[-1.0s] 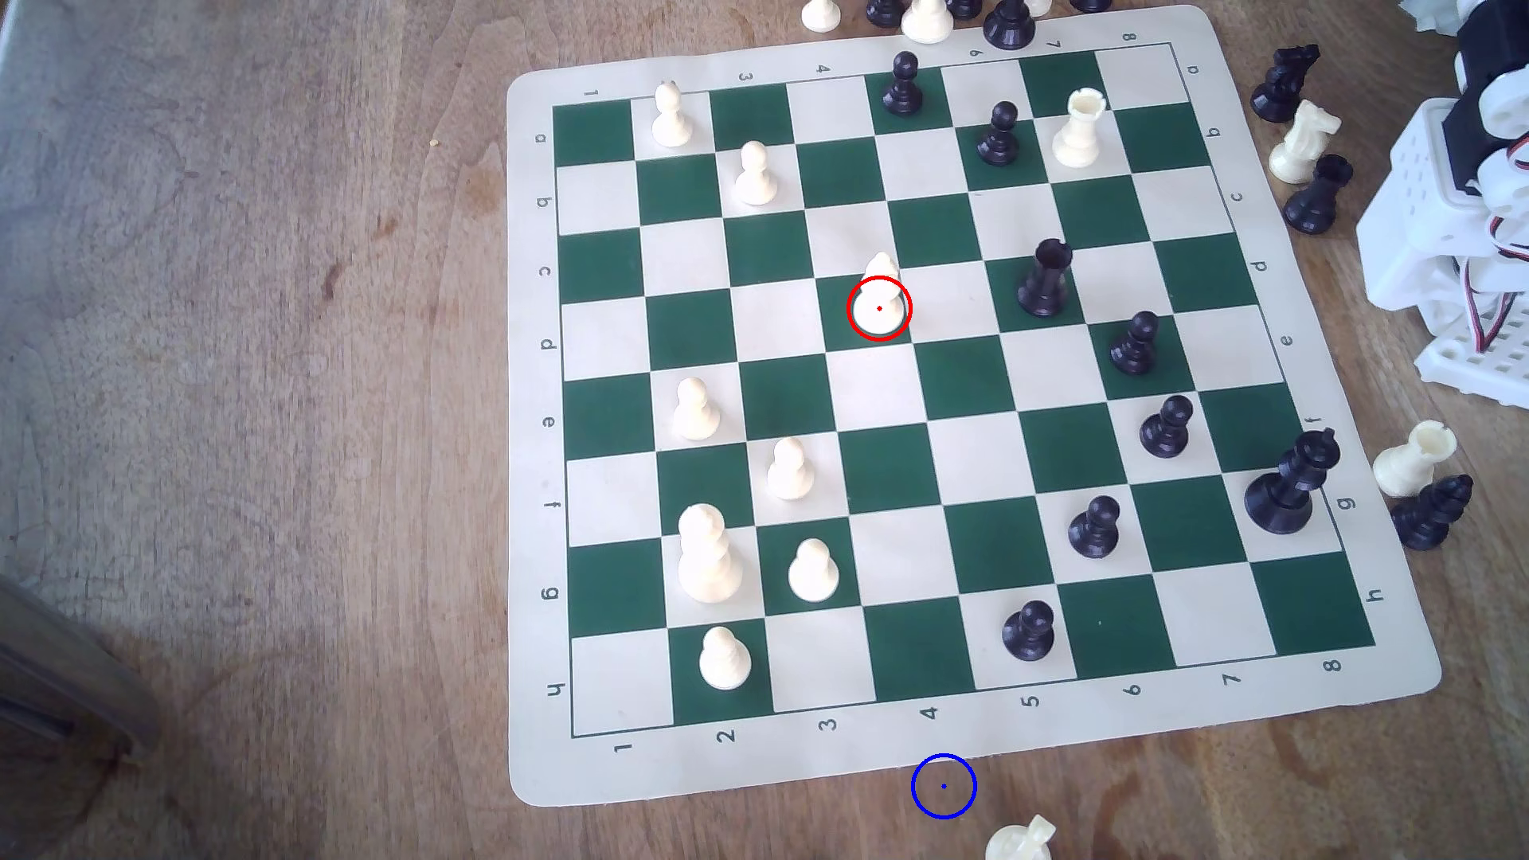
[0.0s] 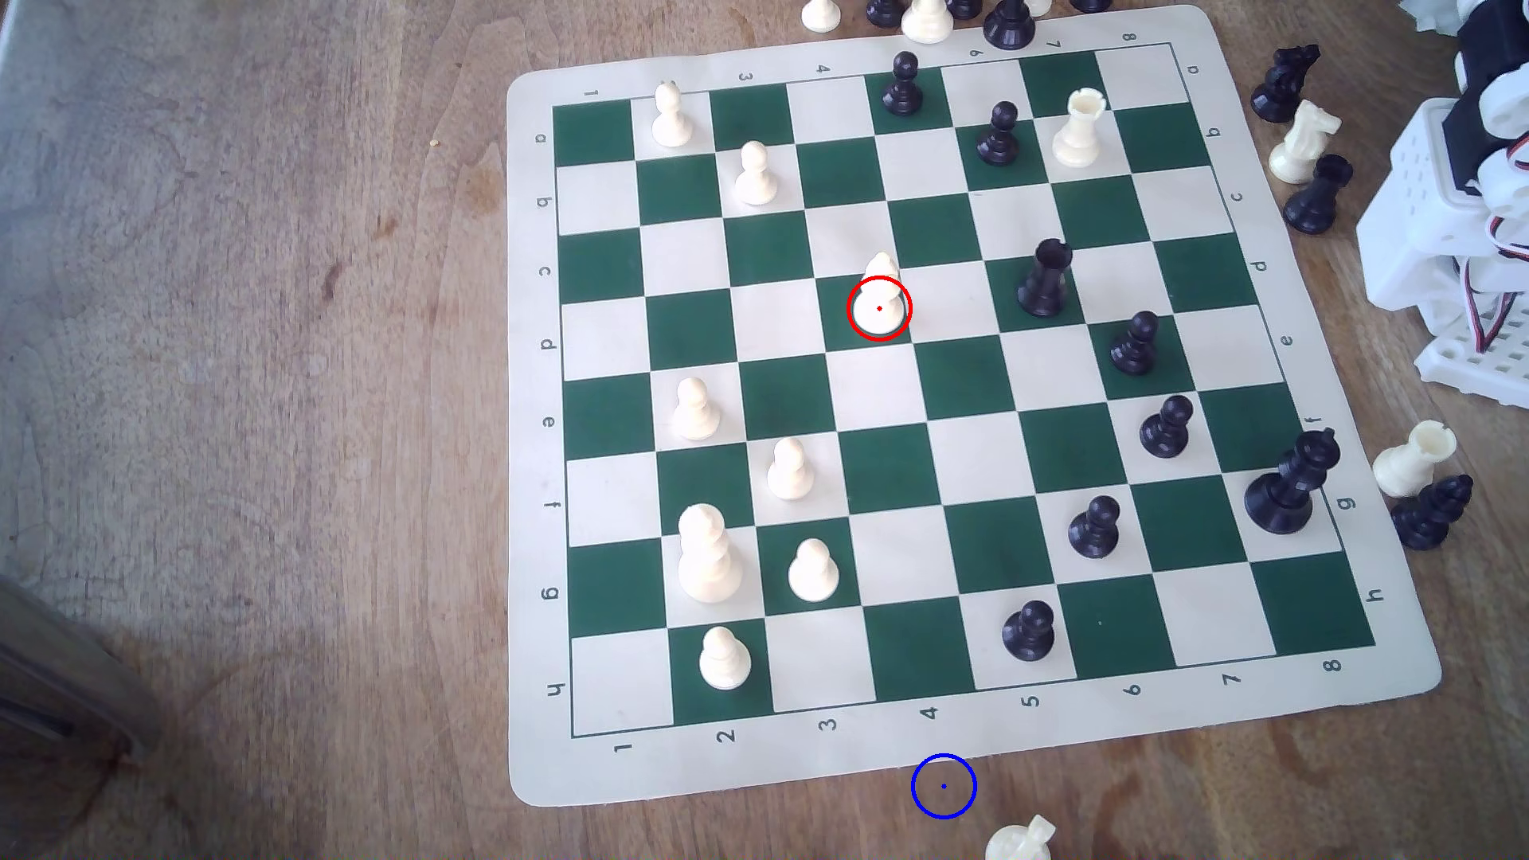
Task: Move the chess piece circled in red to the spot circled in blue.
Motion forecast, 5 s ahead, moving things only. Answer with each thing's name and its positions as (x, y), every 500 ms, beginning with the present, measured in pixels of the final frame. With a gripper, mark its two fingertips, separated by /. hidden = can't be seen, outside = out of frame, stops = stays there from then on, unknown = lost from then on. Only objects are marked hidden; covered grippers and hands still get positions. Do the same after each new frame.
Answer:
gripper: outside outside (1011, 34)/(1011, 36) (878, 162)/(880, 192) (858, 194)/(858, 235) (867, 215)/(869, 256) (868, 245)/(870, 287) (869, 268)/(871, 310) (868, 273)/(868, 313) (865, 271)/(865, 290) (871, 275)/(871, 293)

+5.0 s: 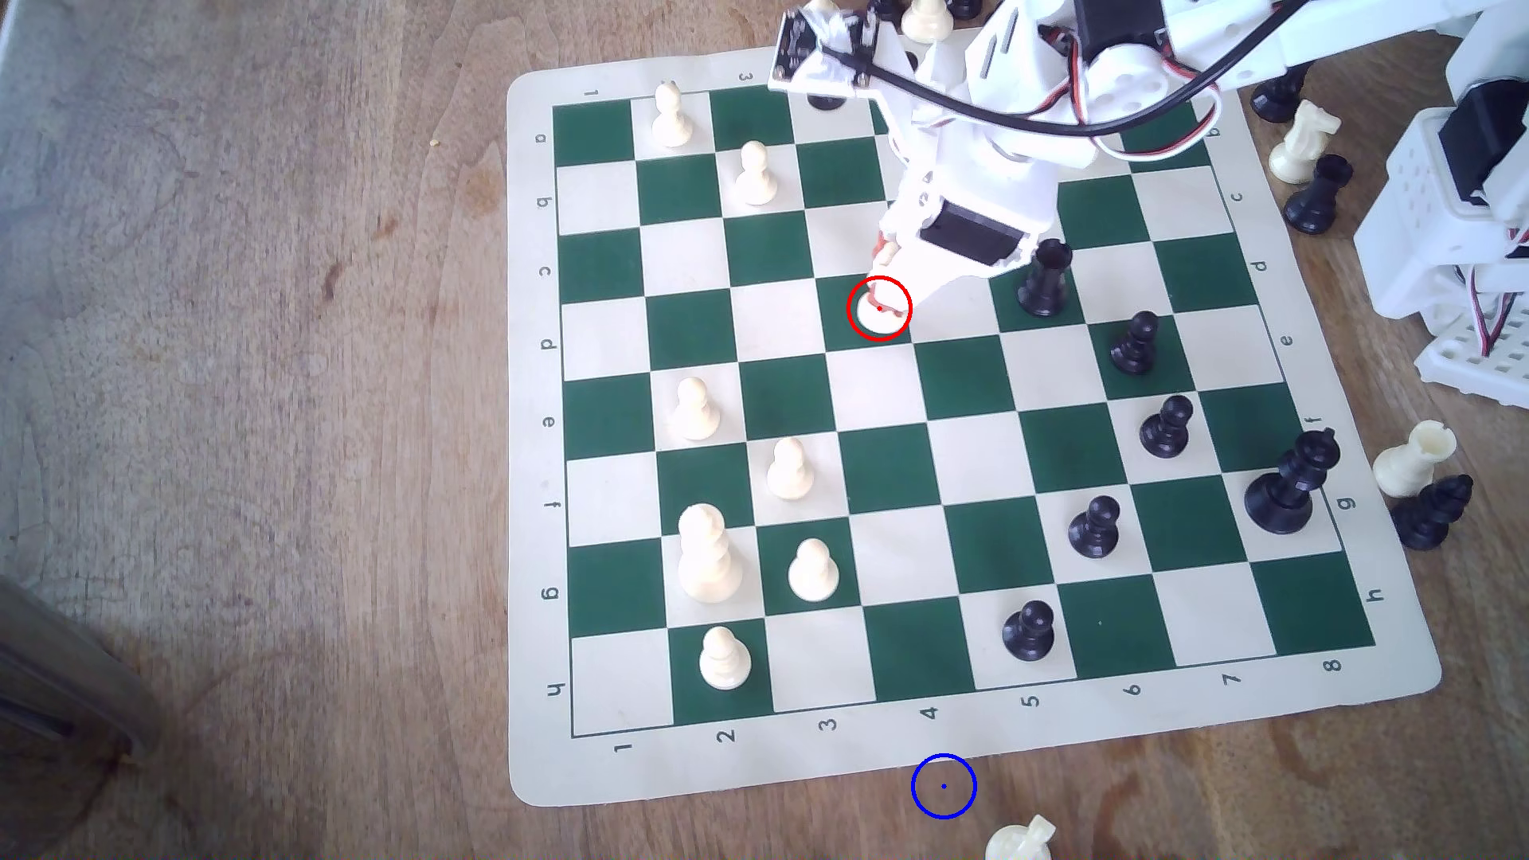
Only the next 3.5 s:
white chess bishop: (884, 294) (889, 380) (925, 741) (946, 757) (936, 752) (926, 746) stops
gripper: (871, 275)/(871, 293) (876, 368)/(884, 390) (910, 713)/(927, 736) (933, 746)/(950, 767) (908, 731)/(923, 753) (912, 729)/(949, 778) (957, 706)/(1004, 766) (890, 581)/(891, 584)

